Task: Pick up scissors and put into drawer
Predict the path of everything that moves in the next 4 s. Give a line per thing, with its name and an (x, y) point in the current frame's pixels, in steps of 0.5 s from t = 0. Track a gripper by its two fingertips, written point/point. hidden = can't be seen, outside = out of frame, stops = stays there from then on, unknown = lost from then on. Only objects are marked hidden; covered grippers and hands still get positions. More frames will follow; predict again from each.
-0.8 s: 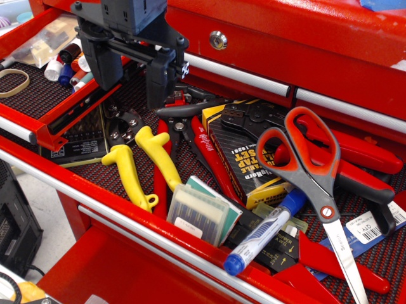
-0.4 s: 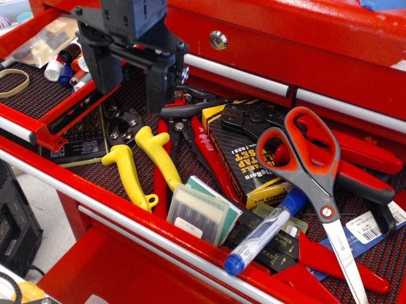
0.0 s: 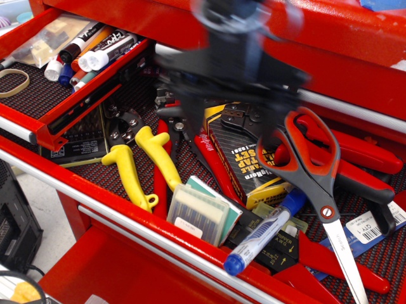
red and gray scissors: (315, 184) (315, 184) (316, 184) (315, 184) (318, 182) (319, 181) (306, 162) (285, 136) (224, 94)
blue and white marker: (265, 232) (265, 232) (265, 232) (265, 232) (257, 225) (253, 220) stops
black robot gripper: (194, 132)/(266, 144) (266, 161)/(331, 177) (302, 177)/(366, 191) (301, 191)/(364, 205) (293, 204)/(355, 213) (295, 212)/(349, 216) (291, 188)/(325, 191) (277, 154)/(293, 156) (218, 115)/(233, 117)

